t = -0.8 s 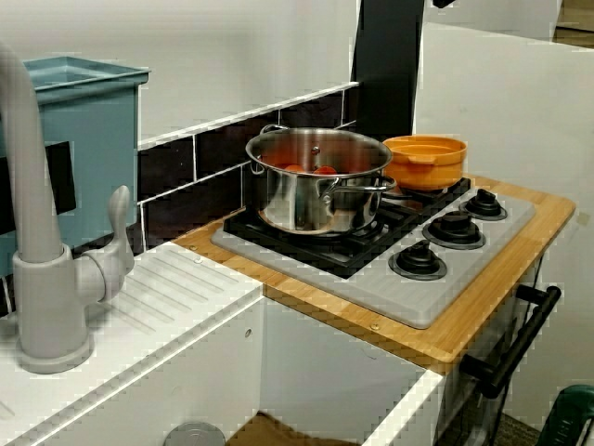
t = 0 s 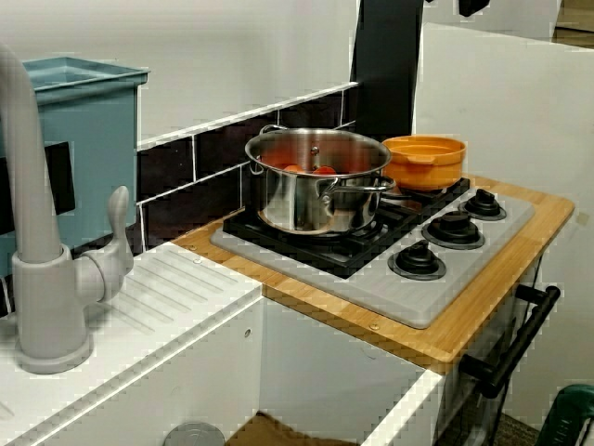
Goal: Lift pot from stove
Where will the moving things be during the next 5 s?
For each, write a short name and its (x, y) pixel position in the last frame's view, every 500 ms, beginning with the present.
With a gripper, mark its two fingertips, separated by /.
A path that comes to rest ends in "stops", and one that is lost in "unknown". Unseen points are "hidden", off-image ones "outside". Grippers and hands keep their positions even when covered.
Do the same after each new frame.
black robot gripper: (429, 2)/(465, 16) (444, 21)/(485, 33) (466, 32)/(518, 35) (493, 39)/(546, 39) (516, 45)/(565, 47) (527, 55)/(575, 61) (509, 63)/(557, 75) (486, 72)/(535, 88) (473, 85)/(523, 99) (459, 102)/(508, 117) (444, 123)/(493, 138)

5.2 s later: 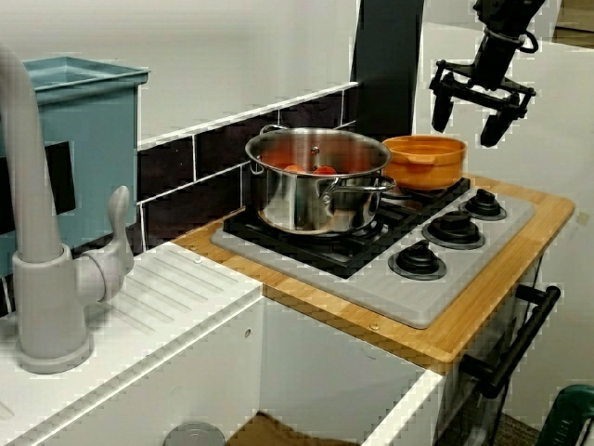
orange pot: (423, 163) (423, 163) (423, 163) (424, 162) (425, 160) (427, 152) (429, 144) (428, 129) (427, 114) (429, 93) (432, 68)
black robot gripper: (438, 131)/(486, 146) (437, 146)/(486, 159) (438, 156)/(486, 170) (442, 164)/(484, 177) (455, 167)/(470, 172) (458, 159)/(472, 163) (460, 151)/(475, 153) (460, 135)/(475, 138) (459, 120)/(474, 122) (461, 99)/(476, 101) (464, 74)/(479, 76)

